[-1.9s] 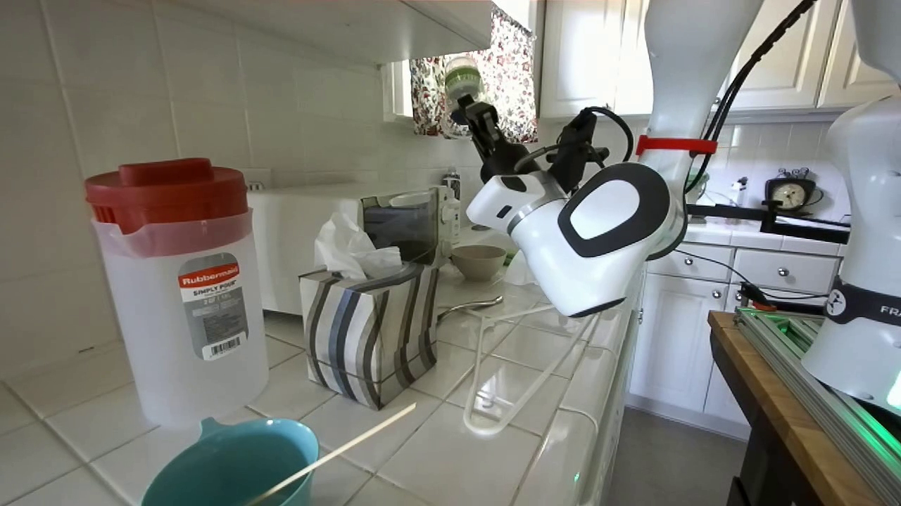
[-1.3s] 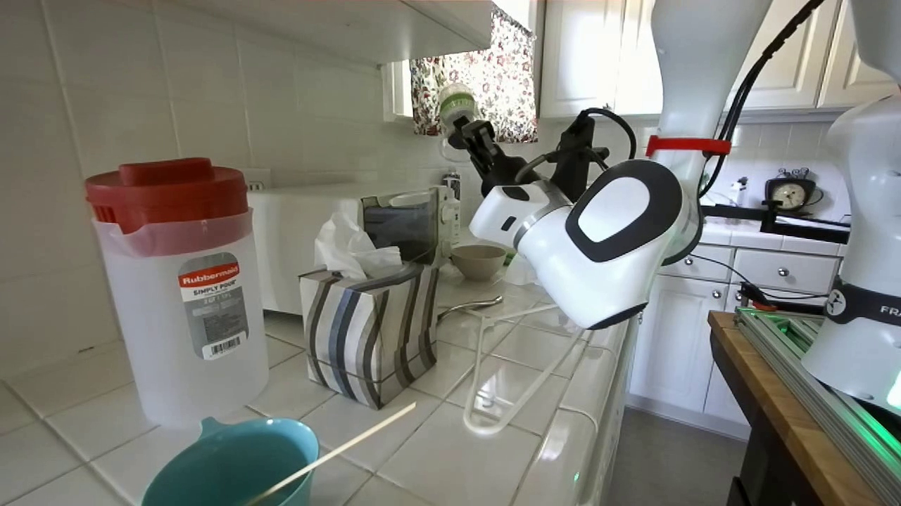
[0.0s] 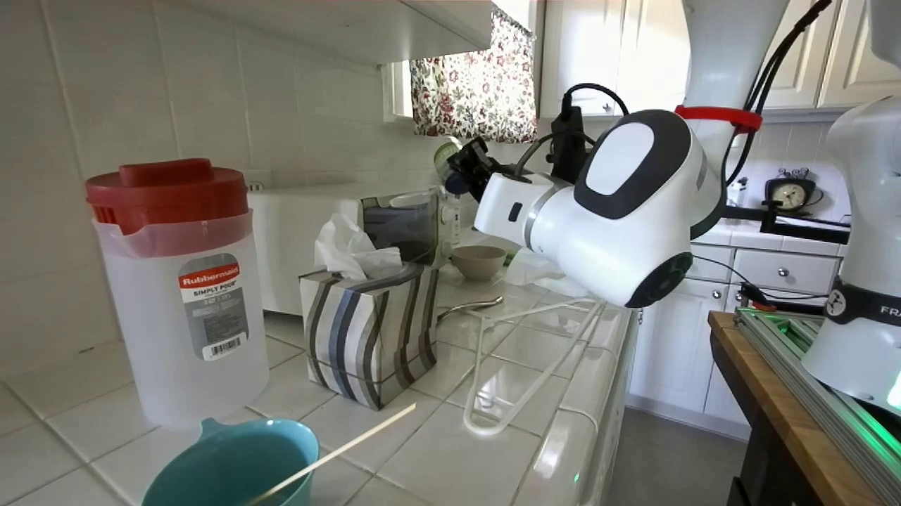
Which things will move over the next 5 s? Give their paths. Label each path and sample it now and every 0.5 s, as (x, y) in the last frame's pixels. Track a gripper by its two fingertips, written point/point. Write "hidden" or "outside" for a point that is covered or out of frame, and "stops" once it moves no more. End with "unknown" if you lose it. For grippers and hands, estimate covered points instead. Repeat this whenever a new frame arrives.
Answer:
clear bottle with green band: (450, 166) (457, 150) (455, 164) (465, 164) (476, 163) (483, 149) (486, 144) (500, 173) (529, 232) (556, 287) (562, 291)
dish brush with white bristles: (456, 183) (463, 168) (463, 180) (473, 180) (482, 180) (489, 169) (512, 225) (540, 299) (555, 322) (570, 343) (572, 343)
gripper: (451, 156)/(452, 159) (457, 148)/(459, 151) (455, 156)/(456, 160) (472, 135)/(473, 139) (477, 155)/(478, 158) (483, 124)/(484, 127) (485, 136)/(487, 139) (482, 151)/(484, 155) (486, 150)/(488, 155) (492, 147)/(496, 155) (488, 136)/(505, 170)

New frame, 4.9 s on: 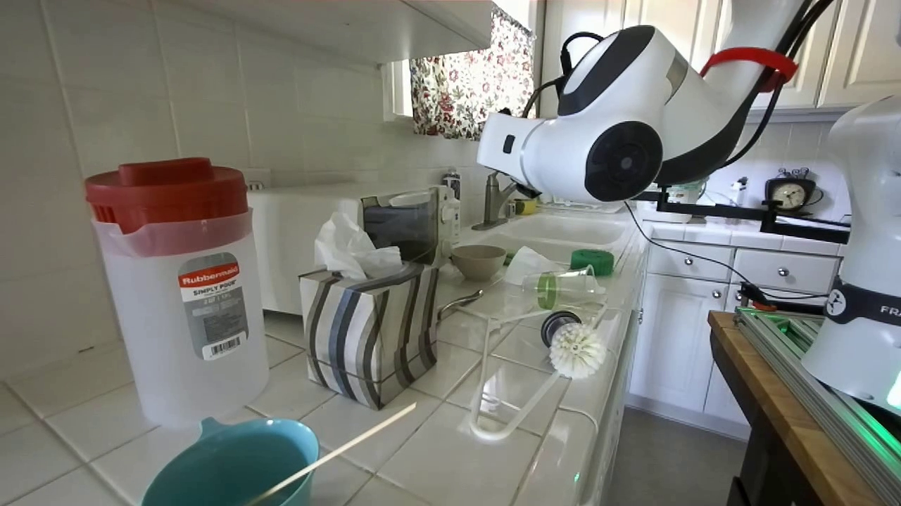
gripper: (489, 137)/(504, 168) (497, 92)/(512, 143) (513, 77)/(525, 125) (530, 107)/(540, 150) (528, 142)/(532, 175) (527, 201)/(536, 225) (562, 204)/(587, 232) (547, 194)/(578, 227) (528, 198)/(563, 233) (517, 211)/(556, 248) (516, 229)/(560, 264)

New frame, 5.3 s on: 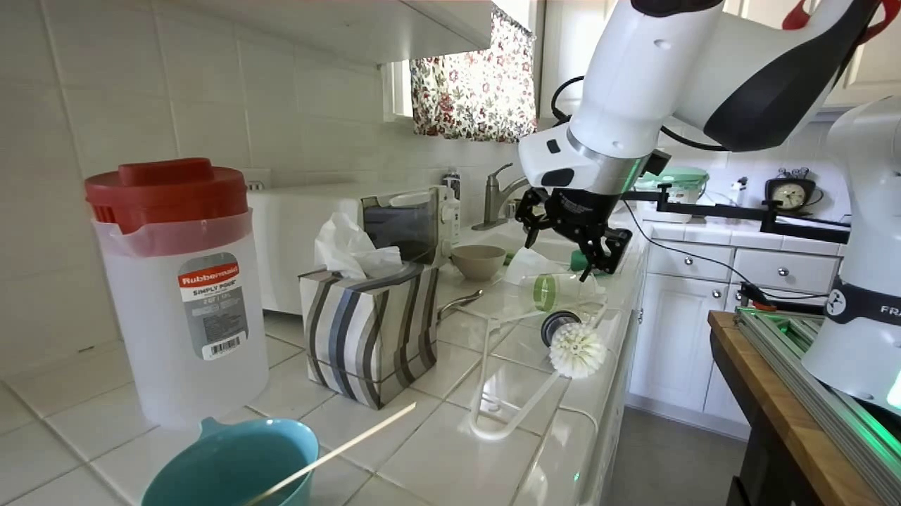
gripper: (528, 244)/(578, 275) (546, 243)/(600, 267) (555, 237)/(608, 258) (547, 236)/(594, 262) (544, 240)/(590, 269) (544, 240)/(588, 271) (544, 241)/(589, 271) (551, 245)/(597, 275) (549, 244)/(590, 272) (550, 247)/(582, 271) (538, 240)/(579, 273)

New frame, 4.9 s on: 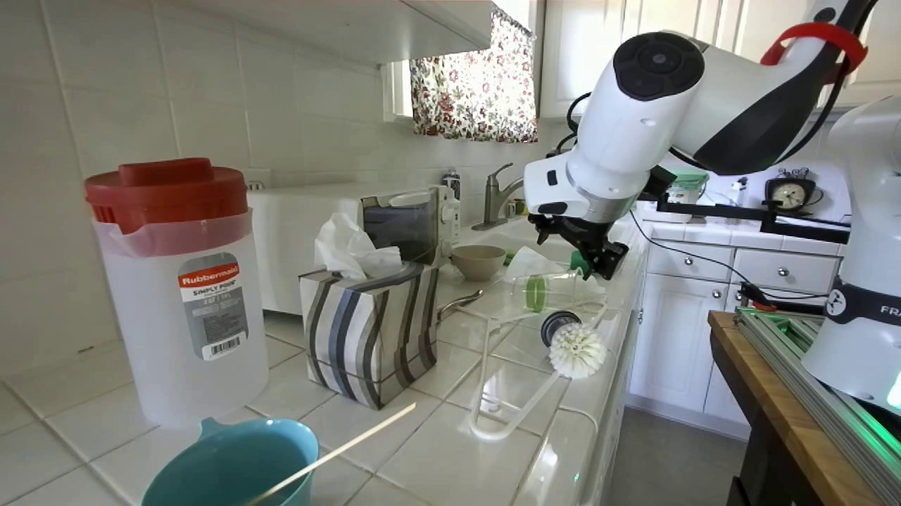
clear bottle with green band: (549, 292) (545, 289) (529, 284) (526, 283) (523, 282) (520, 281) (518, 280) stops
gripper: (541, 241)/(583, 274) (526, 236)/(559, 270) (532, 250)/(544, 263) (538, 256)/(539, 257) (534, 254)/(541, 262) (528, 244)/(555, 274) (527, 233)/(557, 271) (529, 242)/(543, 262) (531, 253)/(535, 257) (516, 240)/(536, 267) (500, 231)/(527, 270)

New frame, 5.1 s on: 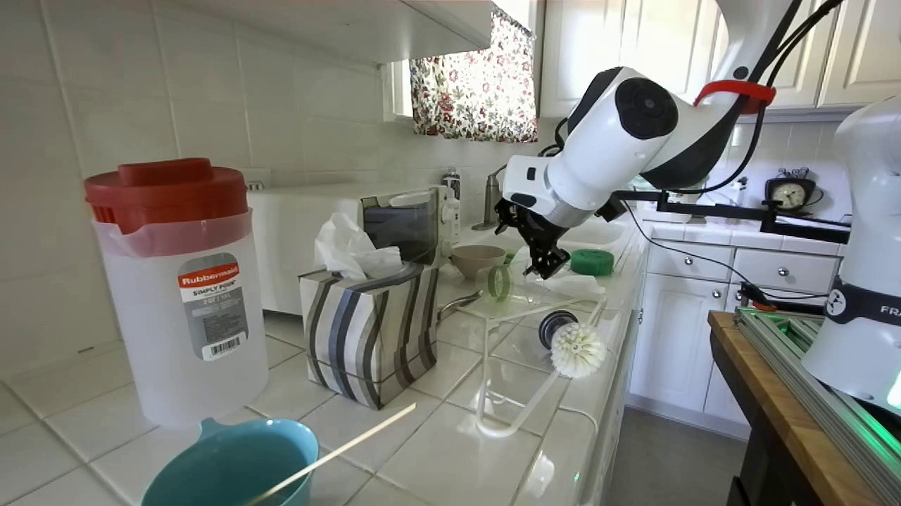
clear bottle with green band: (511, 278) (506, 277) (510, 275) (527, 271) (520, 254) (515, 241) (521, 268) (520, 274) (514, 280) (511, 271) (518, 259)
gripper: (498, 233)/(524, 271) (500, 251)/(512, 267) (505, 262)/(506, 264) (533, 255)/(534, 256) (538, 236)/(539, 237) (524, 225)/(524, 226) (527, 252)/(528, 253) (528, 256)/(529, 257) (525, 273)/(526, 274) (522, 262)/(522, 262) (552, 270)/(552, 270)

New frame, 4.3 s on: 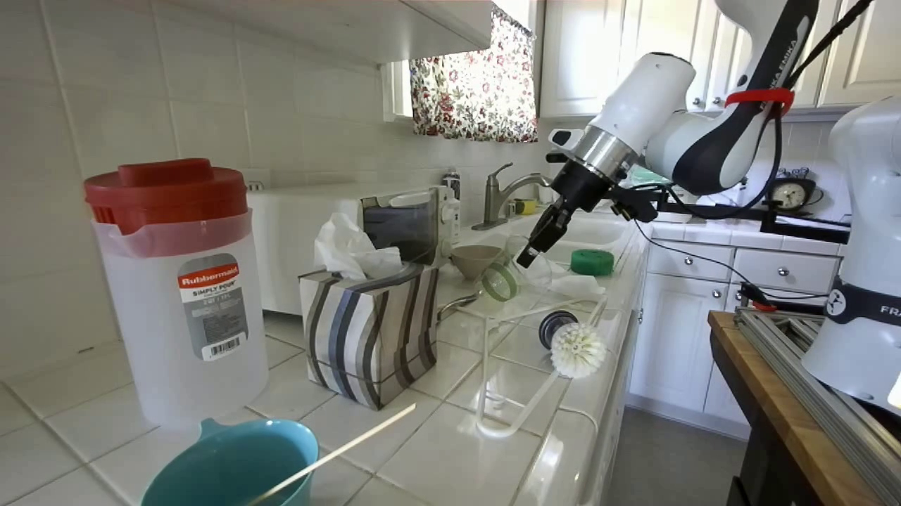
clear bottle with green band: (508, 275) (516, 263) (523, 251) (526, 235) (512, 209) (510, 211) (510, 211) (509, 199) (501, 186) stops
gripper: (521, 265)/(521, 265) (542, 271)/(542, 271) (551, 256)/(551, 256) (542, 229)/(542, 229) (526, 205)/(525, 205) (526, 207)/(526, 207) (526, 207)/(526, 207) (525, 194)/(525, 194) (519, 184)/(519, 184) stops

